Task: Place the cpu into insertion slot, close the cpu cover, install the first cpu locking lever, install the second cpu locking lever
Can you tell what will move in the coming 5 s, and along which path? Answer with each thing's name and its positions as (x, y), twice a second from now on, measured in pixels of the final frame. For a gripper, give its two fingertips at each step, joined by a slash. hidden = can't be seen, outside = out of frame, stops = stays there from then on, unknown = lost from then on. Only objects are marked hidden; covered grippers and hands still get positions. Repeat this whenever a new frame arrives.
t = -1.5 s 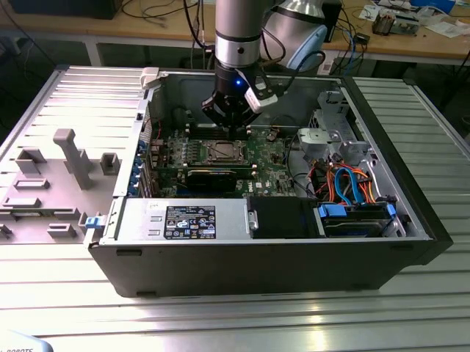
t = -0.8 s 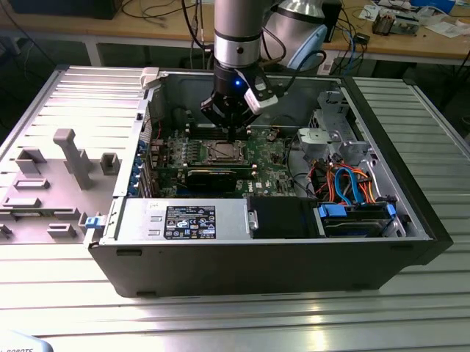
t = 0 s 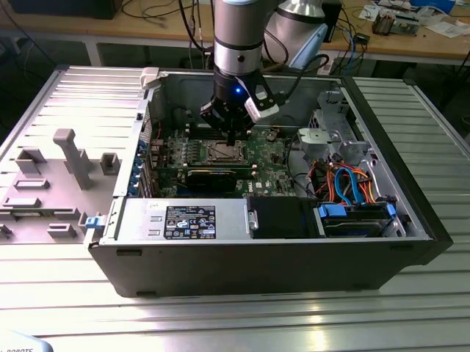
gripper: (231, 145)/(230, 145) (230, 150)/(230, 150) (224, 152)/(224, 152) stops

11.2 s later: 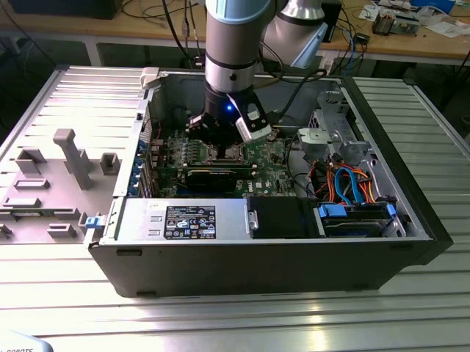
gripper: (222, 155)/(221, 155) (221, 155)/(221, 155) (219, 155)/(218, 155) (215, 156)/(215, 156) (214, 154)/(213, 154) (212, 158)/(211, 158) (206, 162)/(206, 162) stops

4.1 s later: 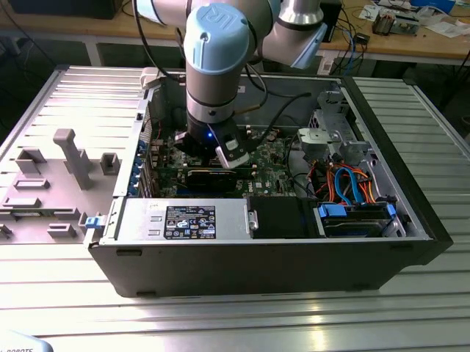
gripper: (206, 163)/(206, 163) (206, 165)/(206, 165) (206, 165)/(206, 165) (206, 164)/(206, 164) (206, 164)/(206, 164) (204, 163)/(204, 163) (204, 161)/(204, 161) (203, 161)/(203, 161) (202, 160)/(202, 160) (201, 157)/(201, 157) (201, 153)/(201, 153)

